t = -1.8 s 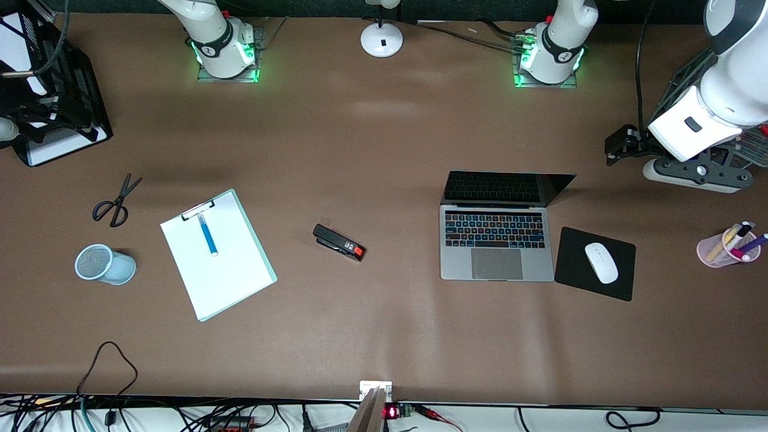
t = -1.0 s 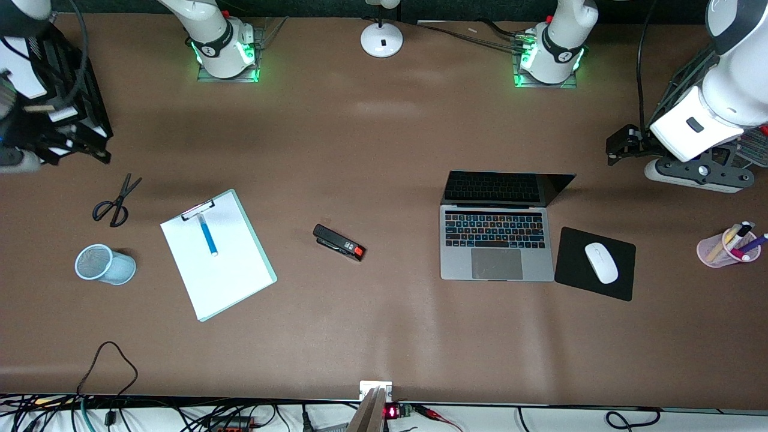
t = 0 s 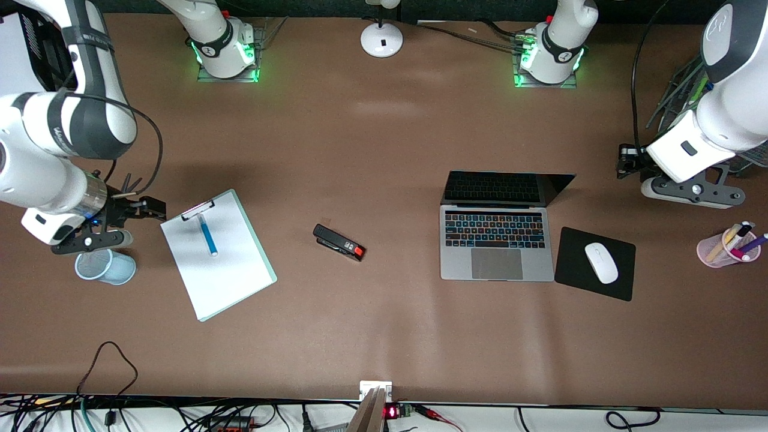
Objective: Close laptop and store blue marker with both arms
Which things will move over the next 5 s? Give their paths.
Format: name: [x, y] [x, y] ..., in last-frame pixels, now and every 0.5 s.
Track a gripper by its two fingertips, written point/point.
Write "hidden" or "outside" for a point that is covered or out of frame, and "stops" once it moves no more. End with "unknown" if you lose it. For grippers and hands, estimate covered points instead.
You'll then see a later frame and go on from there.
blue marker: [208, 234] [208, 234] [208, 234] [208, 234] [208, 234] hidden hidden hidden [110, 257] [83, 256] [71, 255]
silver laptop: [499, 226] [499, 226] [499, 226] [499, 226] [499, 226] [498, 229] [496, 238] stops
robot's left gripper: [617, 175]/[640, 179] [623, 179]/[624, 180] [615, 167]/[616, 167] [569, 150]/[570, 150] [540, 159]/[540, 159] [526, 178]/[527, 178] [523, 207]/[524, 207] [508, 221]/[508, 221] [505, 244]/[505, 244] [500, 262]/[500, 262] [501, 268]/[501, 268]
robot's right gripper: [123, 224]/[162, 218] [136, 233]/[174, 225] [146, 240]/[182, 231] [173, 257]/[200, 242] [195, 255]/[213, 245] [206, 254]/[218, 247] [210, 253]/[215, 250] [181, 262]/[187, 258] [135, 263]/[141, 257] [94, 266]/[99, 259] [80, 262]/[84, 255]

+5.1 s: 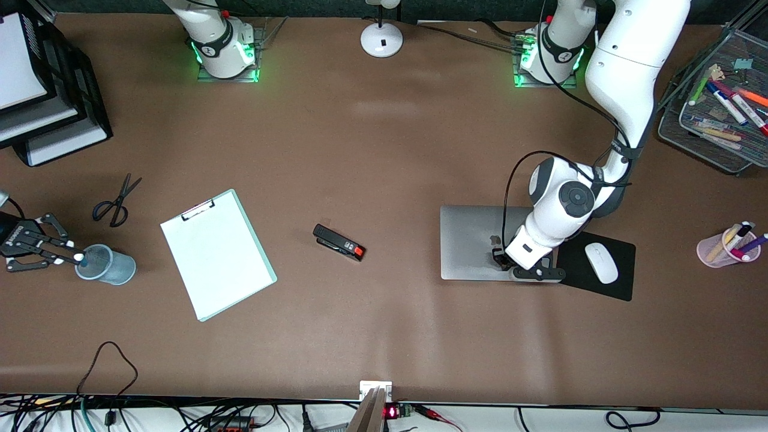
blue marker: [72, 254] [83, 259] [95, 264] [106, 269] stops
robot's left gripper: [501, 268]/[502, 268] [510, 259]/[510, 259] [539, 212]/[543, 212] [567, 163]/[606, 165] [611, 153]/[663, 154] [626, 155]/[675, 156] stops
robot's right gripper: [84, 263]/[88, 256] [93, 267]/[97, 260] [82, 274]/[97, 251] [63, 275]/[83, 238] [55, 263]/[81, 229] [76, 229]/[108, 204] [107, 168]/[151, 164] [94, 148]/[138, 151] [94, 138]/[138, 141] [89, 141]/[133, 144] [87, 144]/[133, 141]

